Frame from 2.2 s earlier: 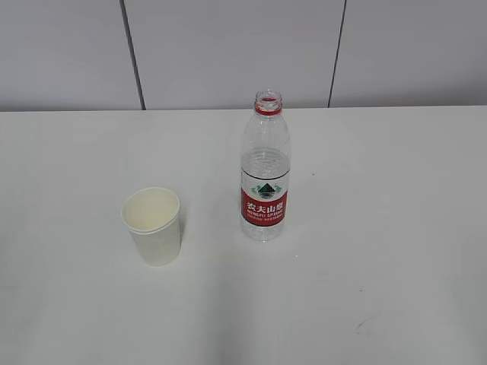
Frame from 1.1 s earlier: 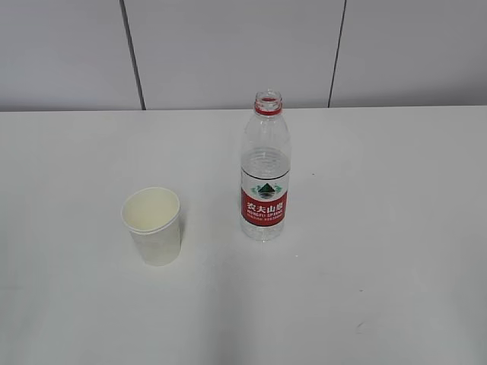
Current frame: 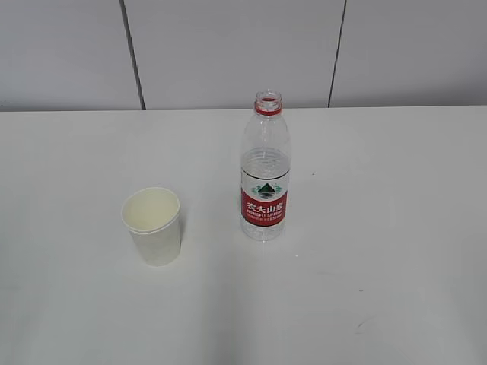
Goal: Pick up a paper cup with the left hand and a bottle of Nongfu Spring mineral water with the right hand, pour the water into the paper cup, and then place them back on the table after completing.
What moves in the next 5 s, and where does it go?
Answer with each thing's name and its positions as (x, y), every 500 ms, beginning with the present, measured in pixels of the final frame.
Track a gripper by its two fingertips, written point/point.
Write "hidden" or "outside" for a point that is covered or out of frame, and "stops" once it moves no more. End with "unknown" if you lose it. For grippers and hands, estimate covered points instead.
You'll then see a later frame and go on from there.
robot's left gripper: outside outside outside outside outside outside outside outside outside outside/(12, 170) (6, 182)/(47, 196)
robot's right gripper: outside outside outside outside outside outside outside outside outside (434, 193)/(482, 174) (402, 208)/(445, 190)

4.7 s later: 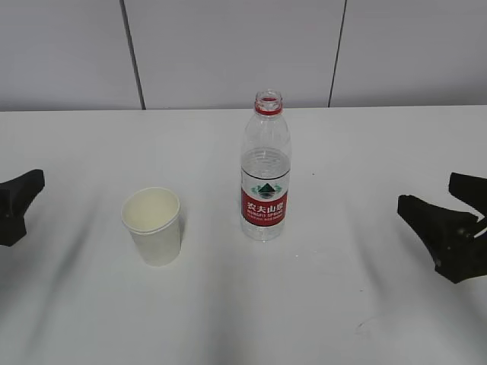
robot's left gripper: outside/(30, 176) (31, 193)/(68, 210) (74, 233)/(106, 254) (99, 237)/(127, 262) (132, 216)/(156, 245) (145, 214)/(170, 239) (138, 196)/(166, 216) (147, 206)/(170, 227) (151, 209)/(171, 229) stops
robot's right gripper: (409, 203)/(452, 184) (401, 209)/(442, 190) (400, 209)/(441, 189) (400, 209)/(441, 189) (400, 209)/(441, 189) (399, 207)/(441, 188) (399, 207)/(441, 187) (399, 207)/(441, 187) (382, 208)/(420, 184) (328, 207)/(356, 181) (290, 202)/(313, 176)

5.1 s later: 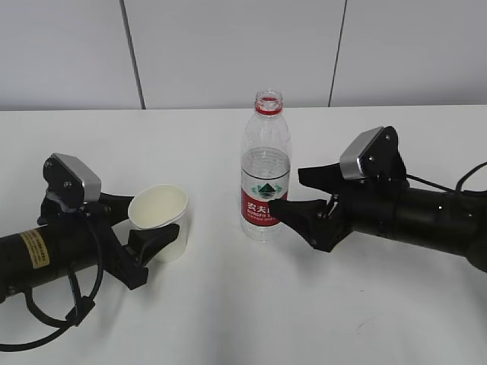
white paper cup: (160, 222) (160, 222) (160, 222) (158, 218) (166, 219) (182, 225) (178, 213) (178, 212) (179, 214) (185, 216) (199, 227)
clear water bottle with red label: (266, 170) (266, 170) (266, 170) (270, 166) (268, 153) (251, 145) (249, 145) (250, 136) (252, 129) (256, 133) (261, 135)
robot's left gripper: (151, 209)/(171, 229) (151, 209)/(171, 229) (151, 210)/(171, 229) (149, 204)/(169, 223) (162, 204)/(181, 225) (177, 208)/(194, 231) (171, 193)/(189, 217) (167, 193)/(185, 216) (172, 194)/(190, 217) (174, 197)/(192, 220) (186, 202)/(202, 225)
robot's right gripper: (277, 203)/(301, 176) (257, 195)/(282, 169) (247, 194)/(269, 171) (259, 186)/(273, 170) (264, 172)/(276, 152) (254, 158)/(261, 133) (254, 162)/(258, 136) (257, 154)/(257, 127) (258, 144)/(255, 117) (261, 148)/(255, 121) (269, 148)/(262, 122)

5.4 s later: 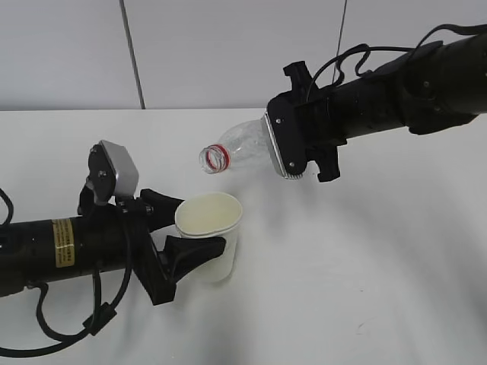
white paper cup: (210, 236) (210, 223) (210, 221) (211, 224) (214, 230) (216, 237) (215, 237) (214, 237) (213, 236) (213, 234) (213, 225)
clear water bottle with red label: (265, 137) (267, 135) (268, 138) (270, 139) (273, 138) (275, 138) (273, 130) (271, 122) stops
robot's left gripper: (202, 217)/(217, 242) (202, 206)/(219, 228) (202, 202)/(219, 224) (204, 204)/(220, 227) (208, 210)/(223, 234) (210, 216)/(224, 241) (209, 219)/(223, 244) (208, 218)/(223, 243) (206, 215)/(222, 239) (207, 215)/(222, 239) (207, 210)/(223, 233)
robot's right gripper: (277, 147)/(268, 122) (281, 144)/(273, 119) (281, 142)/(273, 121) (282, 141)/(273, 121) (286, 138)/(277, 119) (288, 137)/(278, 118) (286, 124)/(276, 105) (284, 118)/(275, 99) stops

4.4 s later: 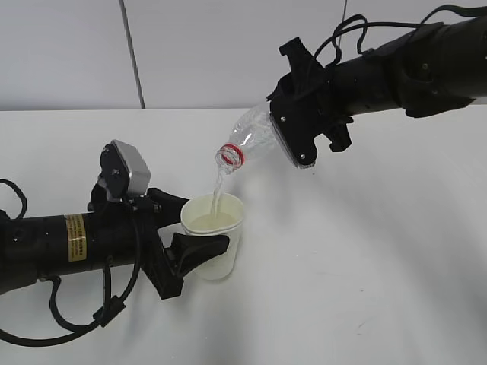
white paper cup: (213, 236) (213, 227) (210, 216) (201, 201) (191, 190) (186, 193) (181, 195) (178, 199) (178, 204) (176, 205) (174, 208)
clear water bottle with red label: (271, 120) (269, 121) (262, 119) (251, 104) (256, 86) (263, 96) (271, 107) (275, 121) (270, 143) (266, 149) (263, 159)
robot's left gripper: (207, 216)/(222, 240) (207, 212)/(222, 236) (206, 200)/(223, 221) (193, 181)/(212, 199) (180, 170)/(202, 185) (174, 168)/(197, 182) (168, 167)/(191, 181) (169, 190)/(192, 203) (170, 192)/(192, 206) (170, 196)/(193, 210) (160, 221)/(184, 237)
robot's right gripper: (285, 118)/(275, 99) (285, 118)/(275, 99) (272, 126)/(264, 105) (260, 125)/(265, 105) (253, 100)/(266, 87) (262, 105)/(275, 95) (267, 116)/(281, 107) (261, 143)/(274, 133) (256, 160)/(268, 149) (252, 167)/(265, 154) (245, 175)/(268, 151)

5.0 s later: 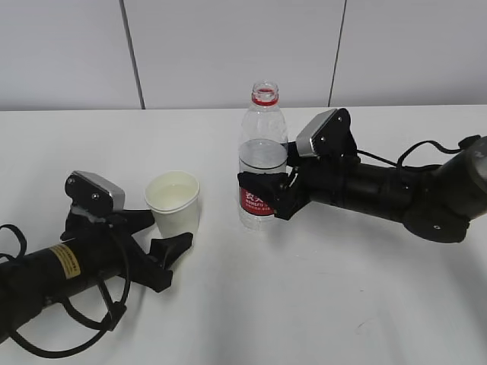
robot's left gripper: (160, 222)/(185, 238) (144, 224)/(170, 241) (111, 208)/(141, 221) (44, 192)/(79, 198) (30, 199)/(66, 205) outside/(37, 174) outside/(1, 175) outside outside outside outside
robot's right gripper: (245, 175)/(268, 151) (260, 193)/(283, 168) (308, 181)/(336, 162) (377, 159)/(411, 151) (409, 167)/(447, 165) (459, 163)/outside (450, 174)/outside (461, 170)/outside (477, 187)/outside outside outside

